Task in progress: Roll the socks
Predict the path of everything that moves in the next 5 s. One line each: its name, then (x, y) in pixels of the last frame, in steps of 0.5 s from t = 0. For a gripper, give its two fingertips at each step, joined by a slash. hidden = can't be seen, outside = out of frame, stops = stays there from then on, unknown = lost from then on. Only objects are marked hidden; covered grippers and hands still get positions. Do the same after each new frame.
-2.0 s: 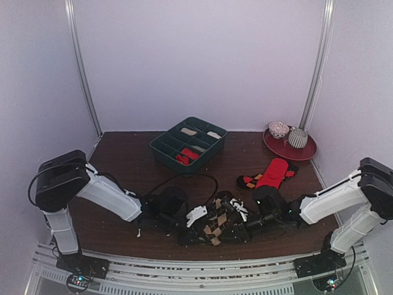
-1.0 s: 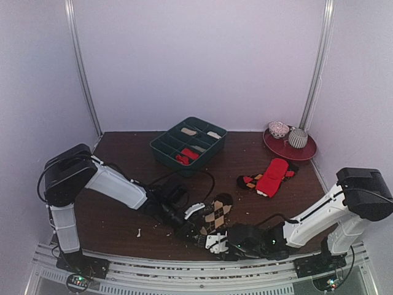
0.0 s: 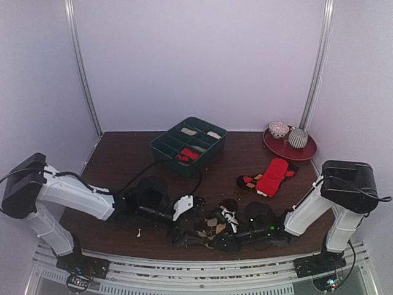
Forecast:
brown argyle socks: (215, 224) (216, 226) (219, 223) (220, 220) stops
left gripper: (203, 242)/(206, 238) (202, 246)/(205, 243) (210, 243)/(212, 240) (209, 240)/(210, 238) (206, 238)/(207, 235) (198, 238)/(201, 235) (193, 239)/(198, 235) (204, 241)/(206, 237) (211, 239)/(212, 236) (211, 236)/(213, 233) (209, 235)/(211, 233)
right gripper: (208, 245)/(210, 242) (209, 245)/(211, 241) (215, 244)/(217, 240) (218, 250)/(217, 244) (221, 255)/(217, 246) (219, 248)/(216, 240) (216, 241)/(215, 235) (212, 236)/(214, 232) (215, 235)/(217, 232) (221, 240)/(219, 234) (226, 244)/(224, 237)

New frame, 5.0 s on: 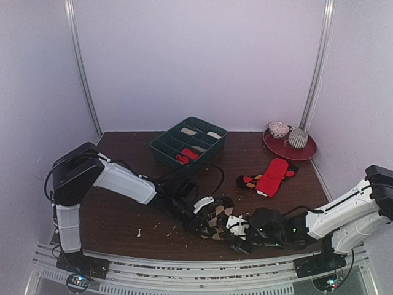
brown argyle socks: (217, 219) (217, 220) (218, 223) (214, 227) (213, 228) (211, 225) (212, 224) (212, 223) (212, 223) (211, 225) (209, 226)
left gripper: (209, 235)/(211, 233) (209, 237)/(211, 234) (204, 238)/(208, 234) (205, 246)/(209, 242) (207, 245)/(209, 241) (208, 240)/(210, 237) (206, 237)/(209, 234) (205, 237)/(208, 234) (204, 239)/(208, 235) (202, 241)/(207, 236) (200, 242)/(205, 237)
right gripper: (226, 244)/(224, 237) (222, 247)/(219, 239) (215, 241)/(215, 237) (211, 243)/(213, 239) (213, 242)/(215, 239) (222, 233)/(219, 228) (226, 242)/(222, 236) (221, 252)/(218, 243) (219, 247)/(216, 239) (216, 243)/(214, 237) (212, 244)/(212, 239)

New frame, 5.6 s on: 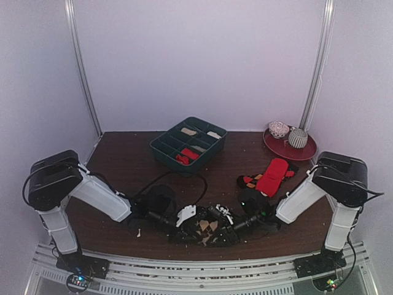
left gripper: (198, 243)/(202, 238) (203, 238)/(206, 234) (205, 236)/(208, 233) (203, 238)/(208, 234) (197, 243)/(203, 239) (196, 242)/(201, 237) (201, 235)/(204, 231) (207, 232)/(210, 228) (208, 230)/(211, 227) (207, 230)/(209, 227) (202, 233)/(206, 230)
right gripper: (208, 245)/(209, 240) (220, 247)/(216, 242) (222, 249)/(218, 242) (219, 245)/(217, 237) (212, 239)/(213, 234) (208, 237)/(210, 233) (208, 236)/(210, 232) (217, 233)/(216, 229) (221, 238)/(219, 232) (221, 243)/(219, 235) (216, 240)/(215, 233)

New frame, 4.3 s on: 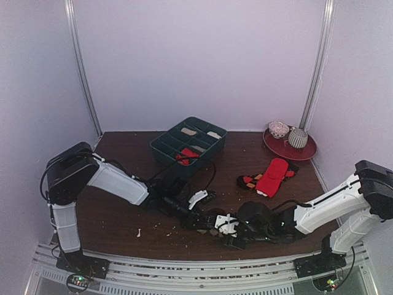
brown argyle socks: (212, 222) (208, 224) (206, 225) (205, 227) (204, 228) (203, 228) (203, 229) (207, 229) (210, 228) stops
left gripper: (208, 230)/(211, 227) (203, 231)/(206, 228) (201, 236)/(205, 233) (198, 242)/(203, 238) (196, 245)/(202, 241) (194, 246)/(201, 241) (194, 245)/(200, 241) (202, 238)/(206, 233) (208, 235)/(211, 232) (208, 234)/(211, 231) (205, 235)/(208, 232)
right gripper: (223, 244)/(220, 236) (217, 240)/(216, 234) (214, 239)/(214, 233) (210, 238)/(212, 233) (209, 237)/(211, 233) (209, 237)/(211, 233) (209, 237)/(211, 233) (211, 238)/(213, 234) (219, 239)/(218, 234) (225, 242)/(221, 236) (221, 242)/(219, 236)

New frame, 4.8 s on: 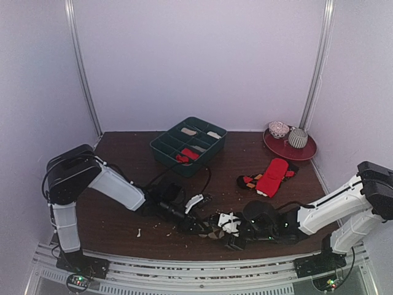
brown argyle socks: (211, 229) (209, 227) (206, 226) stops
left gripper: (209, 234)/(211, 231) (197, 238)/(202, 234) (190, 240)/(197, 235) (194, 238)/(201, 233) (198, 232)/(203, 227) (202, 228)/(206, 224) stops
right gripper: (222, 245)/(220, 237) (219, 237)/(217, 232) (209, 234)/(211, 229) (206, 234)/(208, 229) (206, 234)/(208, 229) (208, 233)/(209, 229) (214, 229)/(210, 223) (211, 231)/(207, 226) (208, 232)/(205, 228) (209, 234)/(206, 230) (210, 229)/(206, 224)

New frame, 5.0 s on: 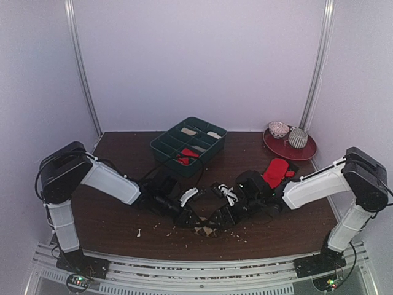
brown argyle socks: (206, 227) (206, 227) (205, 227) (204, 216) (180, 146) (172, 144) (166, 144) (166, 147) (166, 156) (173, 170) (171, 169)
green divided organizer bin: (189, 146) (189, 146) (189, 146) (189, 146) (189, 146) (189, 146) (189, 146) (189, 147) (190, 153) (193, 161) (193, 161)
left gripper: (201, 227)/(204, 224) (202, 227)/(204, 224) (200, 227)/(203, 223) (175, 199)/(183, 193) (139, 178)/(145, 167) (135, 178)/(140, 166) (134, 178)/(138, 166) (134, 179)/(139, 167) (134, 178)/(140, 166) (135, 180)/(141, 169) (136, 182)/(141, 171)
right gripper: (210, 228)/(206, 223) (207, 232)/(205, 226) (206, 230)/(206, 224) (206, 219)/(206, 214) (184, 151)/(184, 146) (175, 149)/(175, 144) (169, 150)/(170, 145) (169, 153)/(170, 148) (172, 162)/(171, 157) (183, 175)/(180, 169) (180, 174)/(178, 168)

